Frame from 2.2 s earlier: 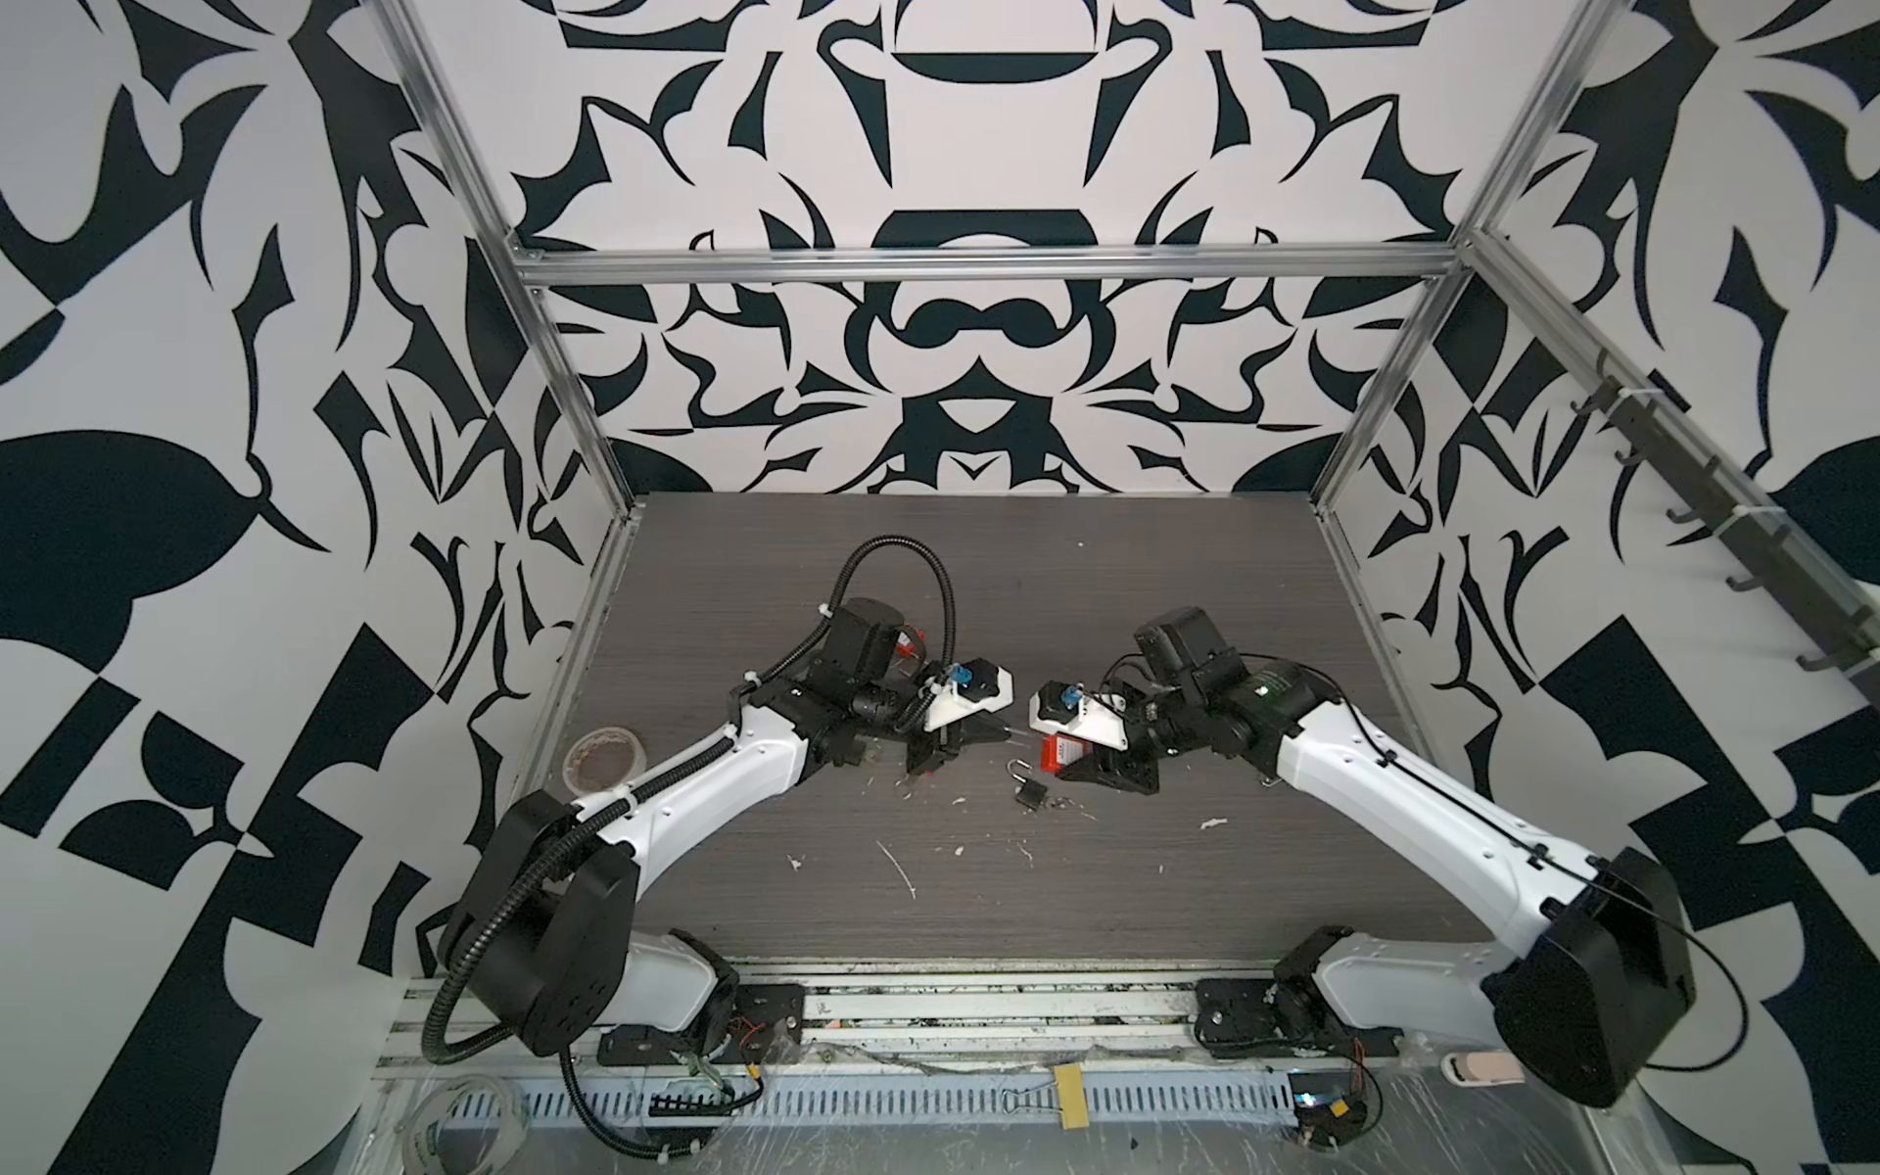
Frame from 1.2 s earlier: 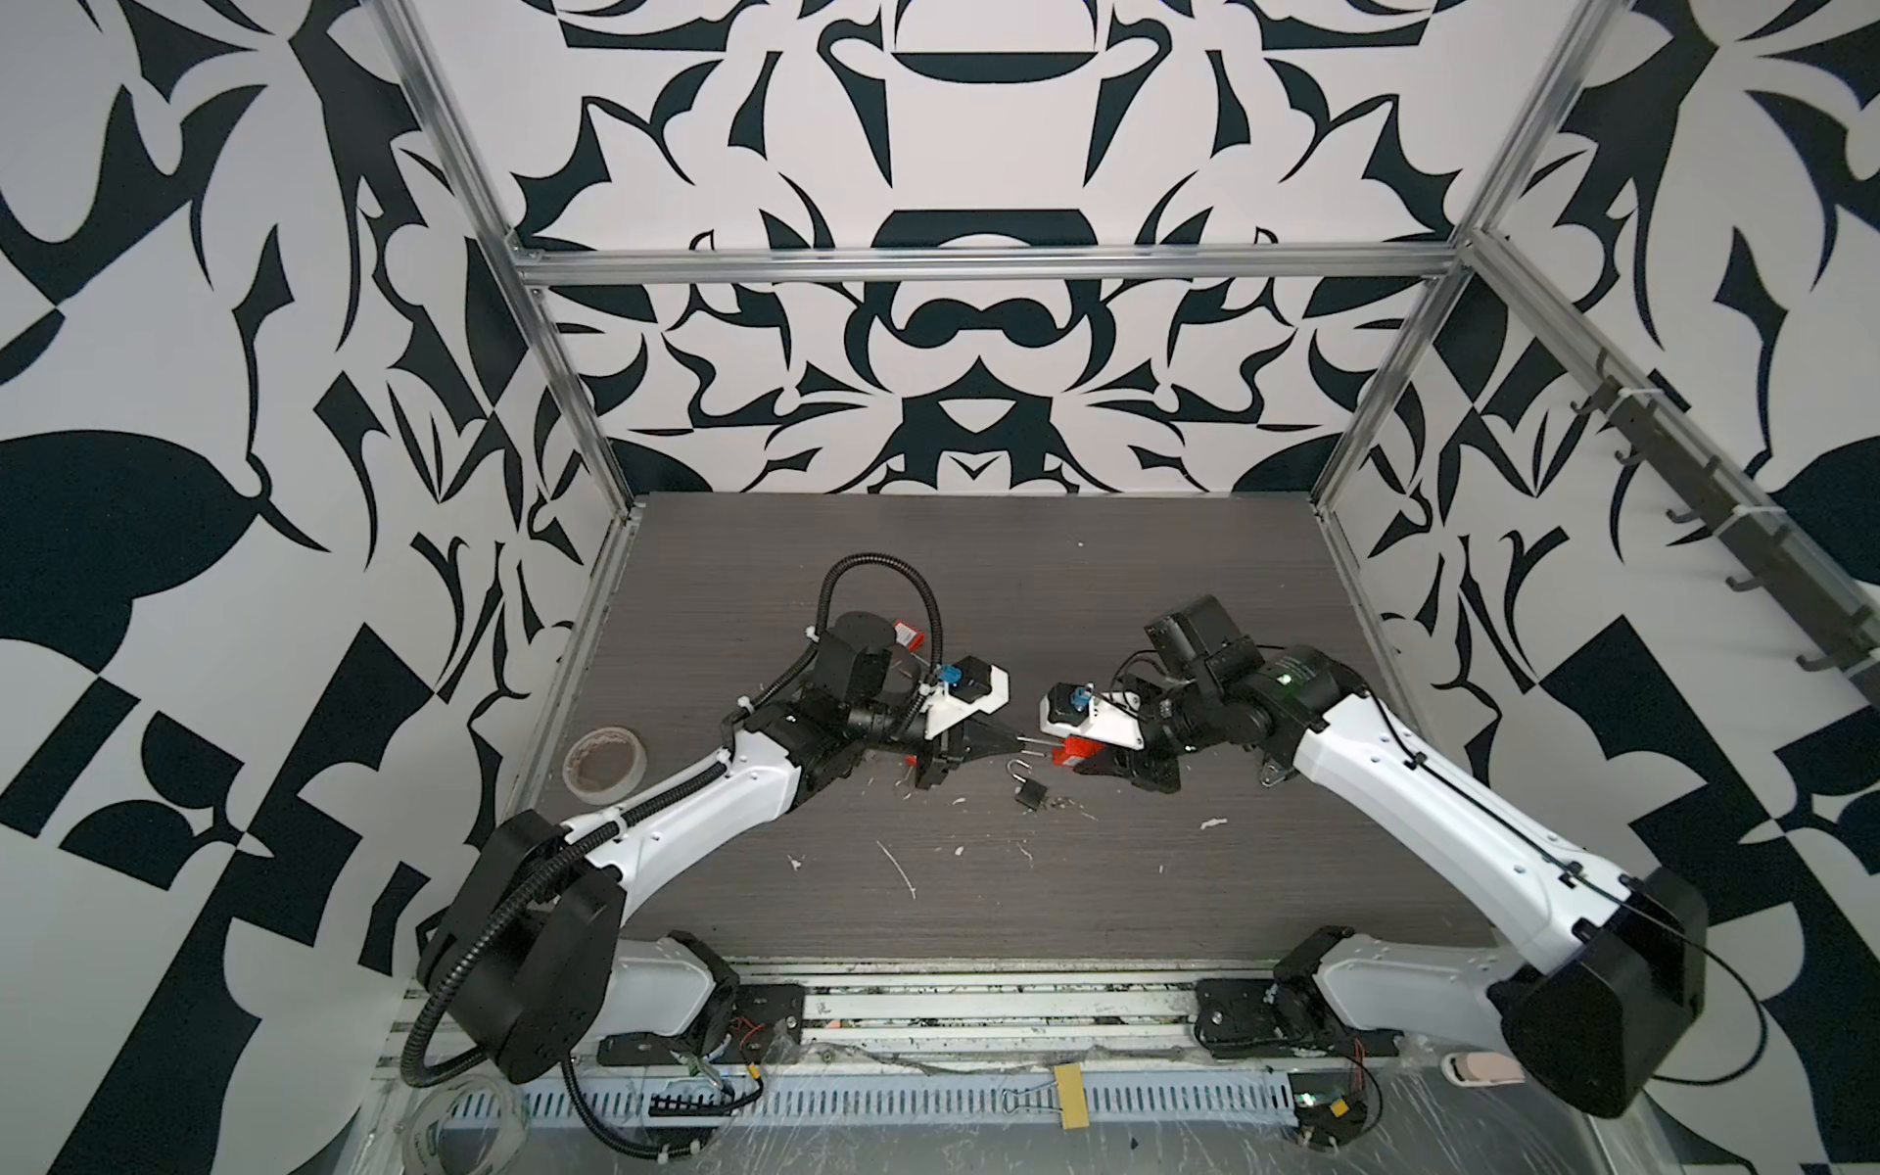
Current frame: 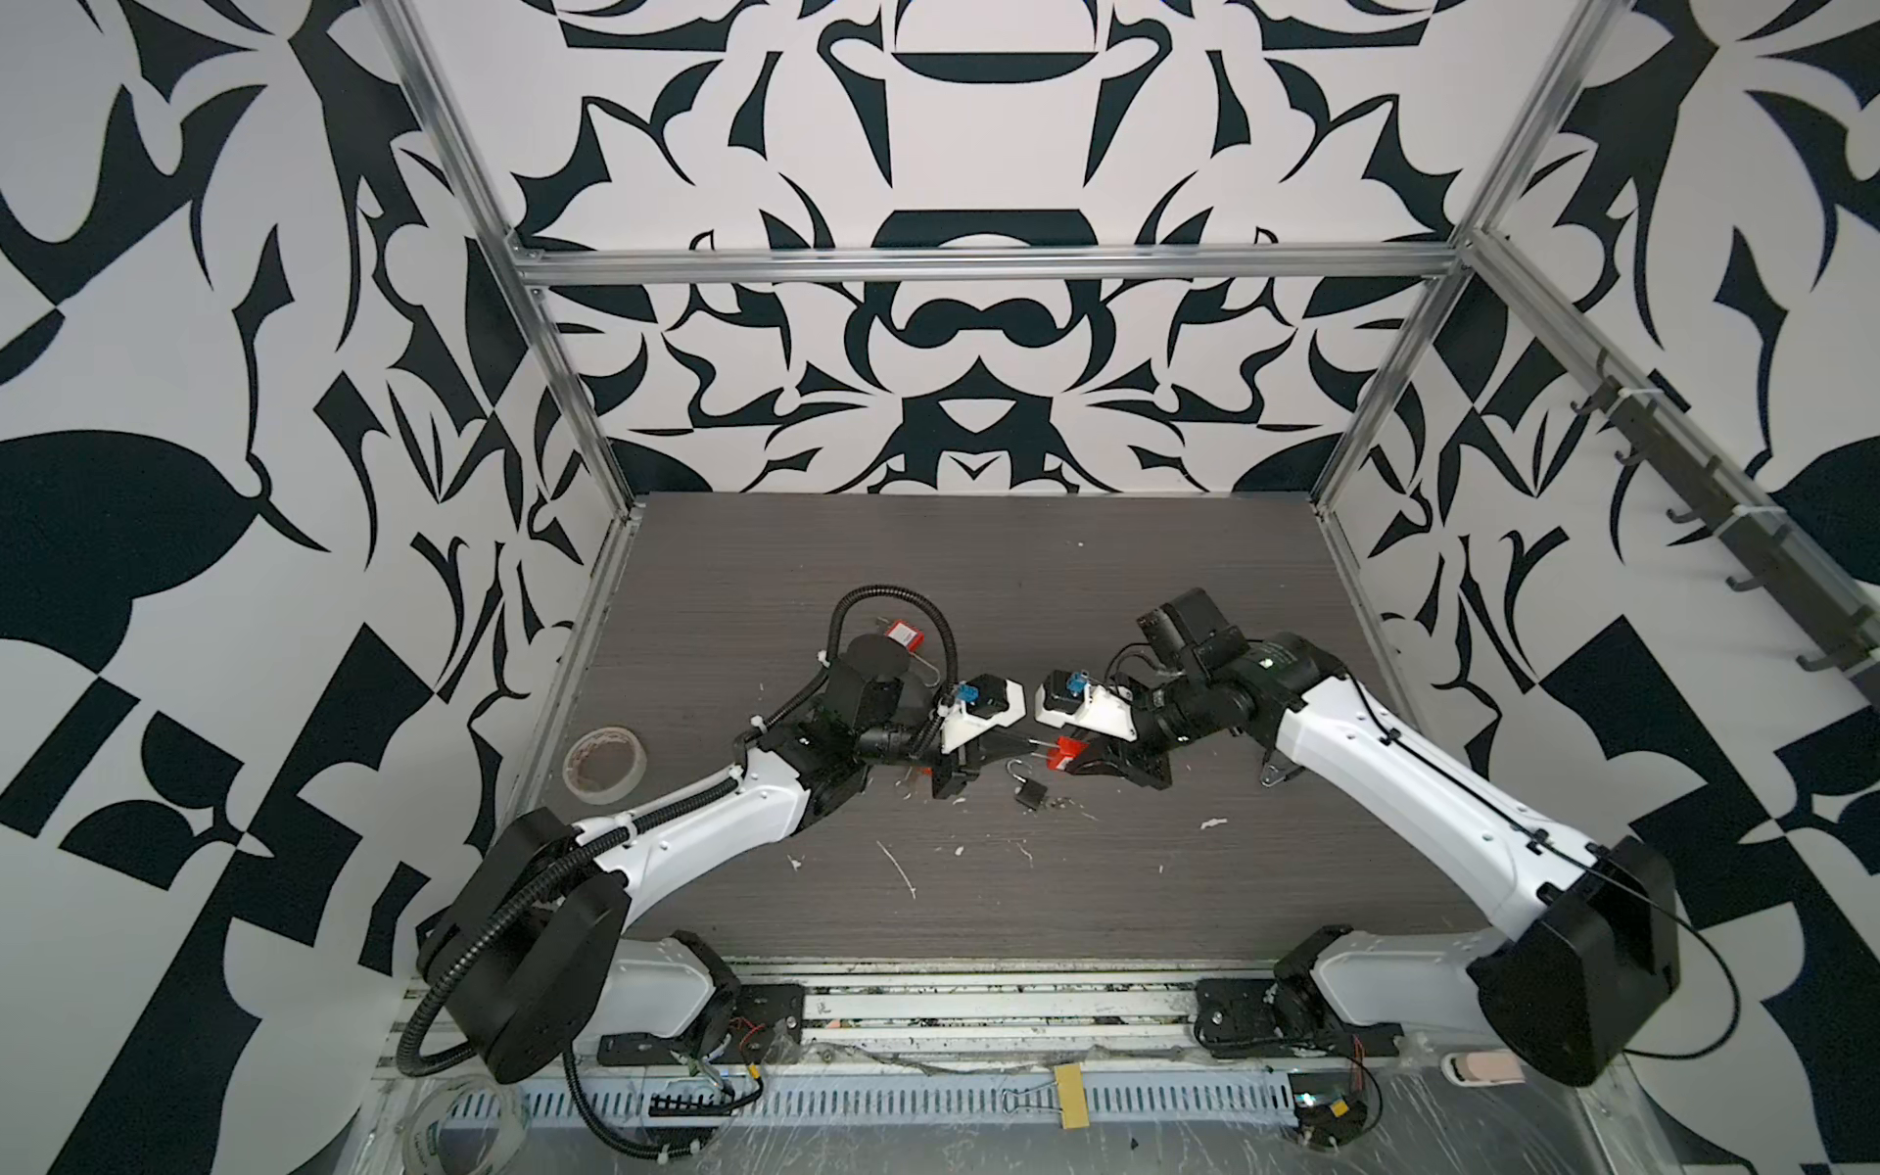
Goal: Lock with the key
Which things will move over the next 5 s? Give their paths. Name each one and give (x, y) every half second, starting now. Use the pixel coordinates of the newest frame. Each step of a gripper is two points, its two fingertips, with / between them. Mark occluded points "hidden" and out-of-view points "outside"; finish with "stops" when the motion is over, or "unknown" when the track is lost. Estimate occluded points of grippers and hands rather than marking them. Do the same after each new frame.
robot's left gripper: (1038, 746)/(1038, 747) (1036, 728)/(1036, 729) (1038, 733)/(1038, 734) (1040, 731)/(1040, 732) (1042, 726)/(1042, 727) (1045, 726)/(1045, 727) (1050, 724)/(1050, 725) (1042, 733)/(1042, 734) (1025, 739)/(1025, 740) (1012, 715)/(1012, 717) (1033, 699)/(1033, 700)
robot's right gripper: (1062, 768)/(1062, 752) (1065, 755)/(1062, 697) (1116, 753)/(1119, 704) (1105, 759)/(1110, 719) (1129, 782)/(1130, 735) (1128, 767)/(1128, 733) (1118, 750)/(1118, 744) (1114, 757)/(1114, 755) (1116, 768)/(1116, 767) (1143, 775)/(1144, 774) (1172, 733)/(1173, 731)

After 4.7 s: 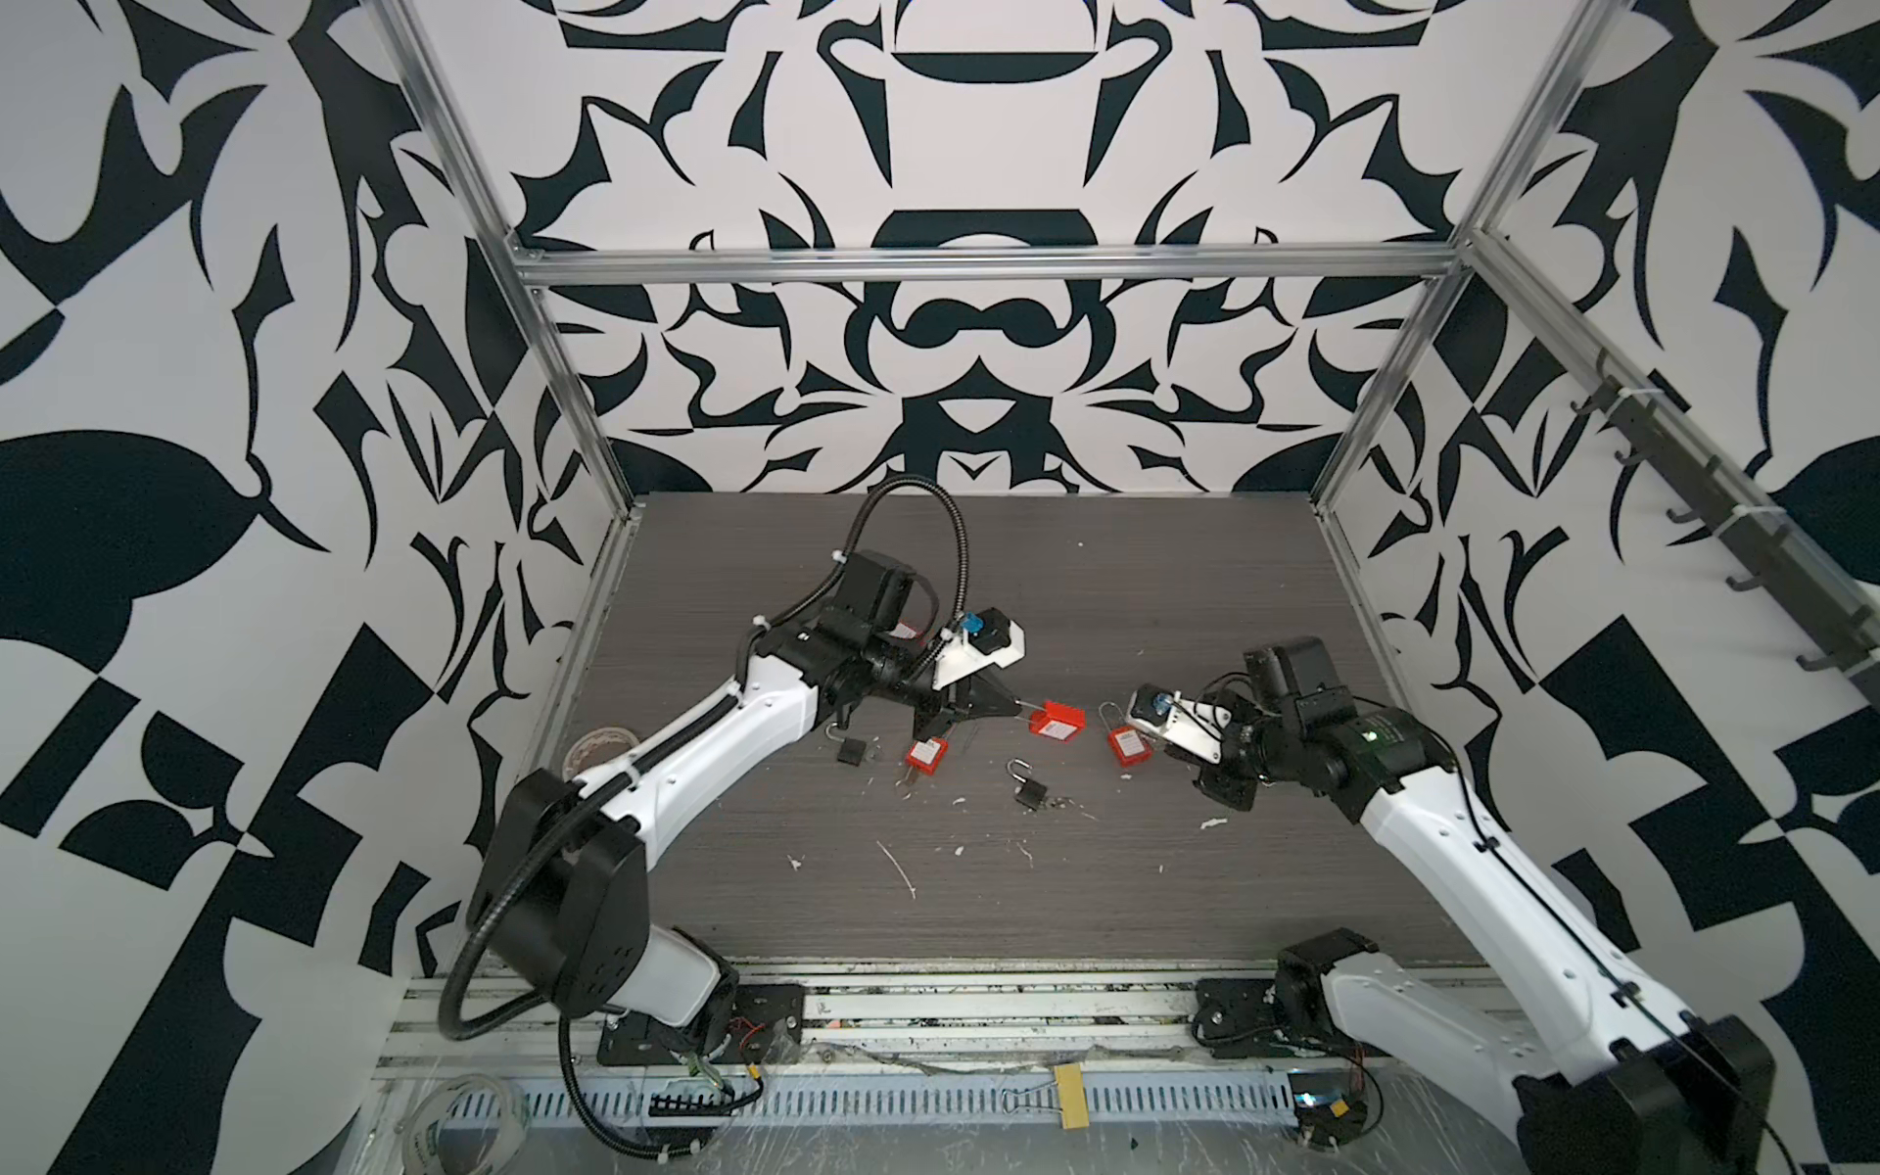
red padlock: (1057, 720) (1063, 737) (1066, 753) (1068, 765) stops
robot's left gripper: (1018, 706)/(1019, 707) (1043, 696)/(1043, 697) (1050, 726)/(1050, 727) (1050, 736)/(1050, 736) (1052, 728)/(1055, 734) (1021, 659)/(1033, 676) (952, 670)/(969, 692) (935, 686)/(954, 707) stops
robot's right gripper: (1164, 751)/(1165, 750) (1173, 733)/(1173, 731) (1171, 734)/(1172, 732) (1167, 738)/(1167, 736) (1153, 739)/(1154, 738) (1138, 728)/(1139, 727) (1107, 744)/(1108, 743) (1099, 763)/(1101, 763) (1089, 762)/(1103, 758) stops

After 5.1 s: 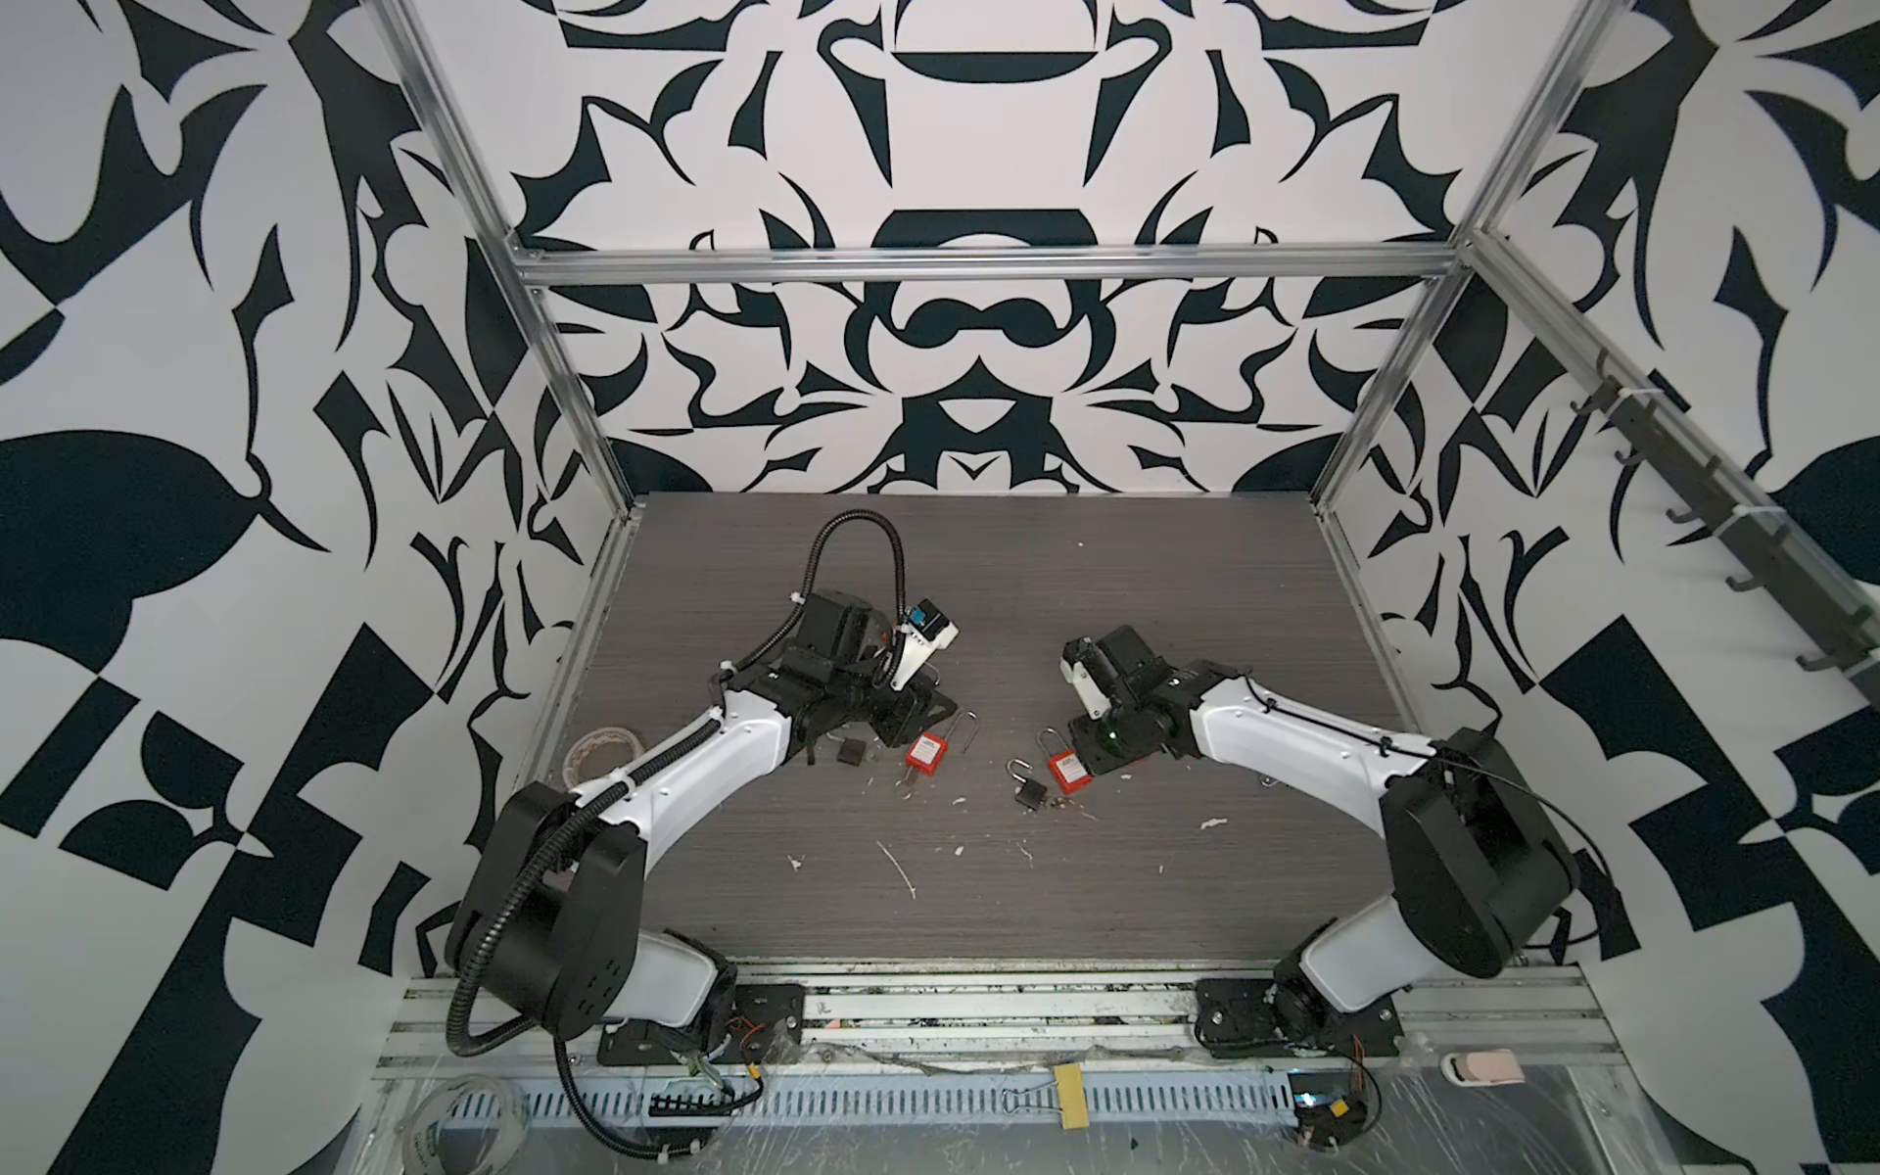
robot's left gripper: (933, 686)/(953, 707) (922, 697)/(942, 719) (906, 698)/(928, 722) (905, 707)/(927, 730) (910, 699)/(932, 723) (919, 702)/(940, 726) (920, 703)/(941, 726) (919, 709)/(940, 733) (919, 709)/(940, 732) (924, 711)/(943, 735) (930, 721)/(943, 762)
robot's right gripper: (1078, 752)/(1095, 745) (1018, 799)/(1040, 776) (1014, 810)/(1036, 783) (1013, 814)/(1036, 787) (1013, 804)/(1035, 775) (1027, 811)/(1047, 778) (1021, 811)/(1049, 785) (1020, 811)/(1048, 791) (1016, 810)/(1039, 794) (1012, 797)/(1027, 780) (1024, 800)/(1027, 775)

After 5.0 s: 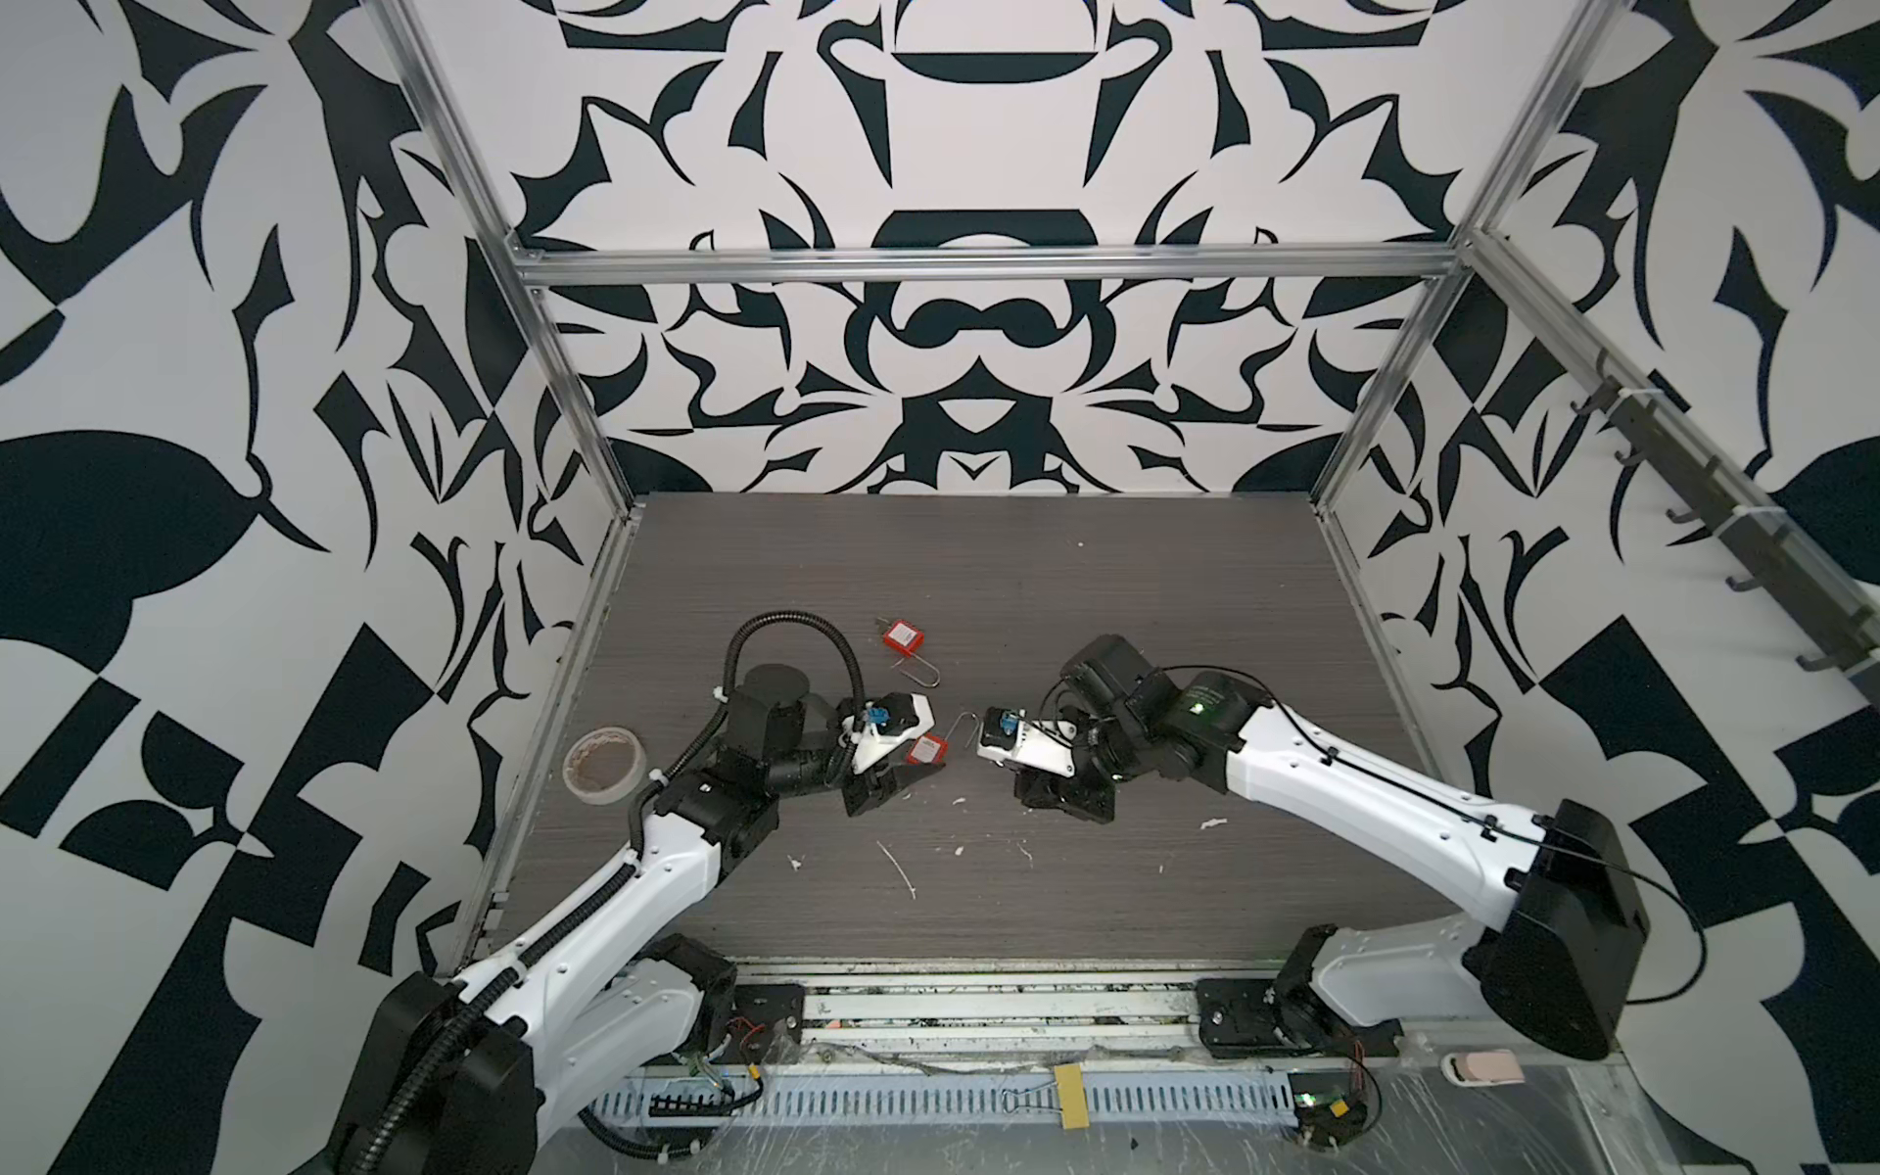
robot's left gripper: (930, 721)/(943, 762) (971, 755)/(970, 795) (995, 752)/(995, 786) (992, 767)/(991, 791) (992, 786)/(992, 789) (990, 793)/(990, 796) (991, 781)/(991, 784) (1004, 770)/(1004, 772) stops

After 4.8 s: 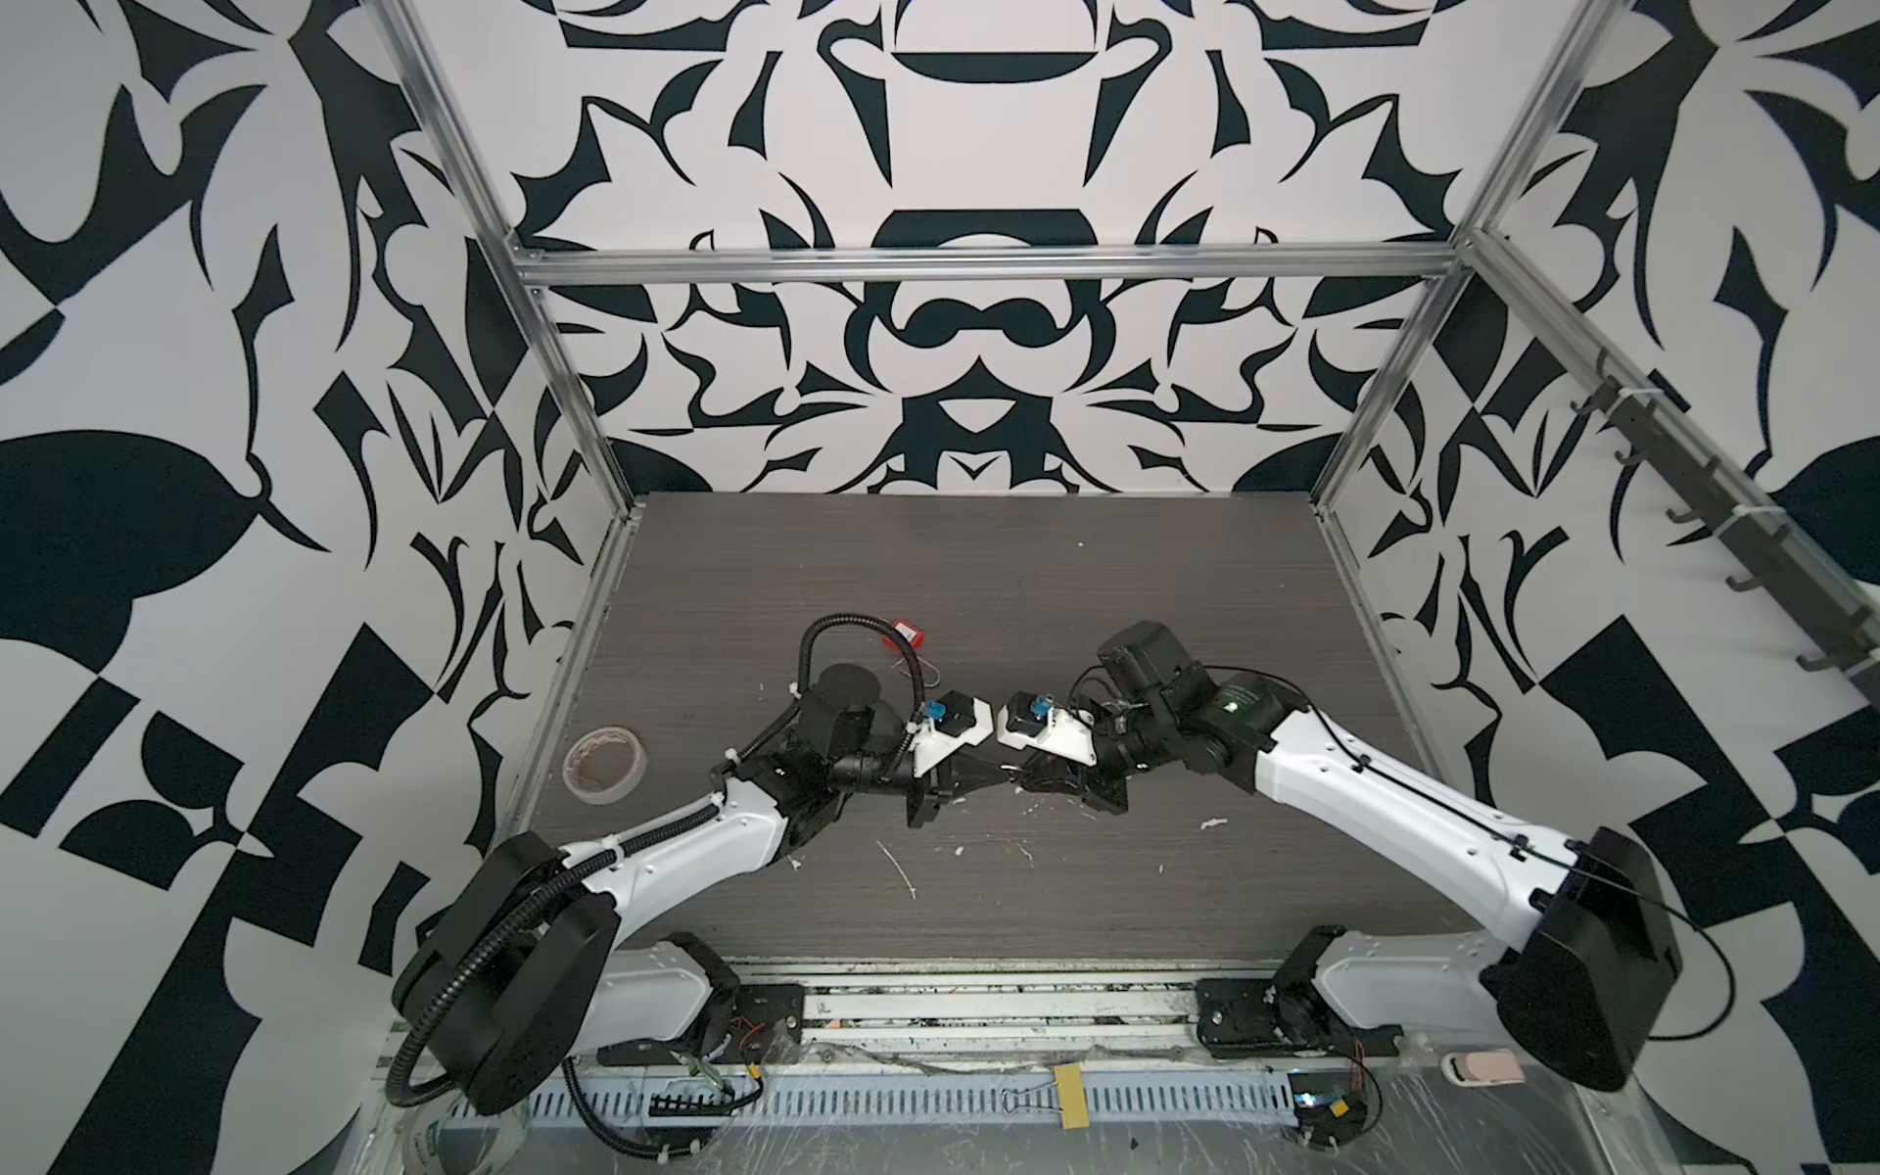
robot's right gripper: (1020, 785)/(1020, 775) (1018, 788)/(1018, 773) (1053, 775)/(1054, 748) (1043, 786)/(1043, 777) (1042, 783)/(1042, 782) (1047, 782)/(1047, 781) (1067, 775)/(1067, 774) (1088, 744)/(1088, 743) (1093, 741)/(1093, 740) (1056, 762)/(1057, 761) (1054, 779)/(1054, 779)

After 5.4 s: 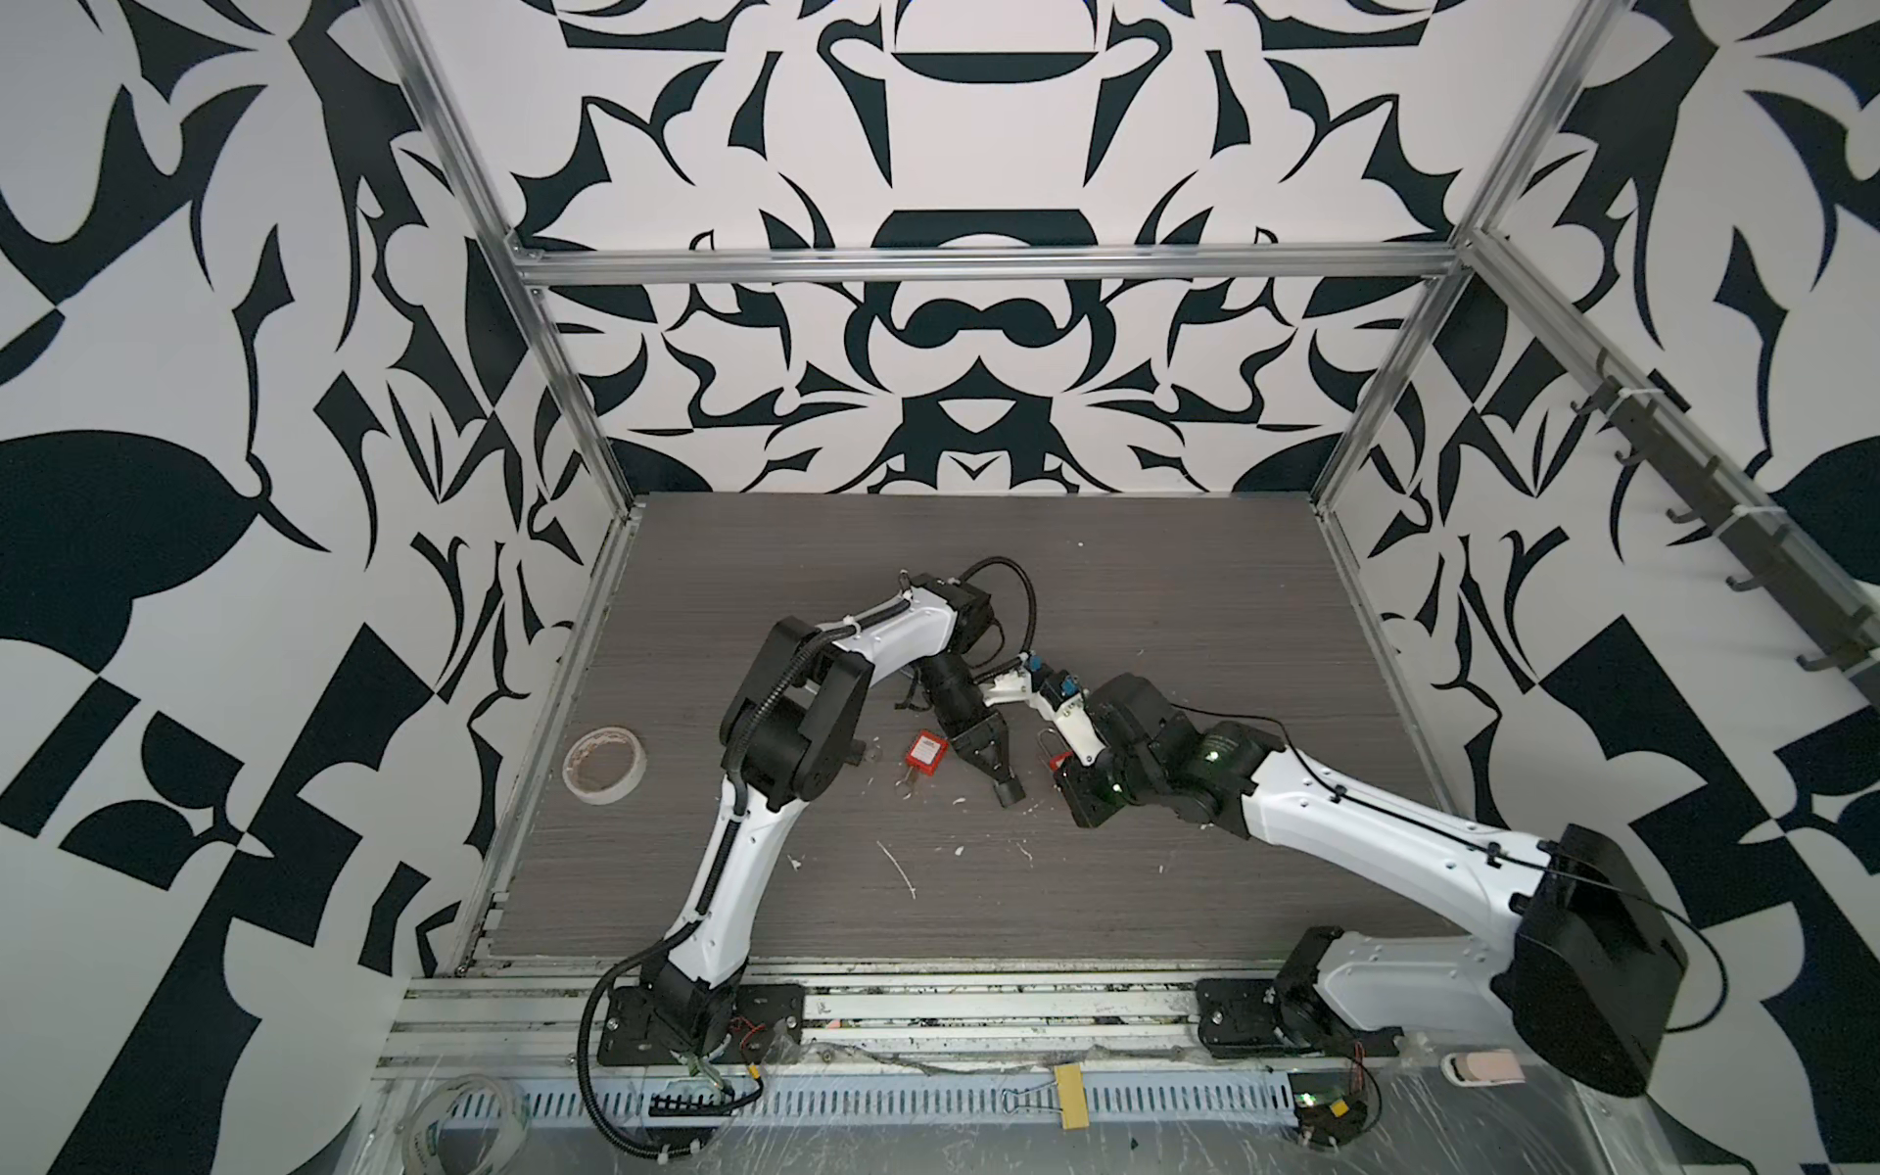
robot's left gripper: (1000, 773)/(1005, 780) (1001, 734)/(1014, 751) (941, 686)/(960, 708) (915, 685)/(939, 714) (877, 668)/(930, 721) (807, 660)/(880, 685) (780, 666)/(857, 684) stops
robot's right gripper: (1055, 780)/(1056, 780) (1055, 788)/(1055, 788) (1046, 803)/(1046, 803) (1032, 789)/(1041, 784) (1012, 752)/(1041, 735) (914, 727)/(967, 707) (902, 737)/(963, 715) (924, 749)/(978, 724) (938, 769)/(984, 745) (937, 787)/(978, 769) (930, 778)/(971, 763)

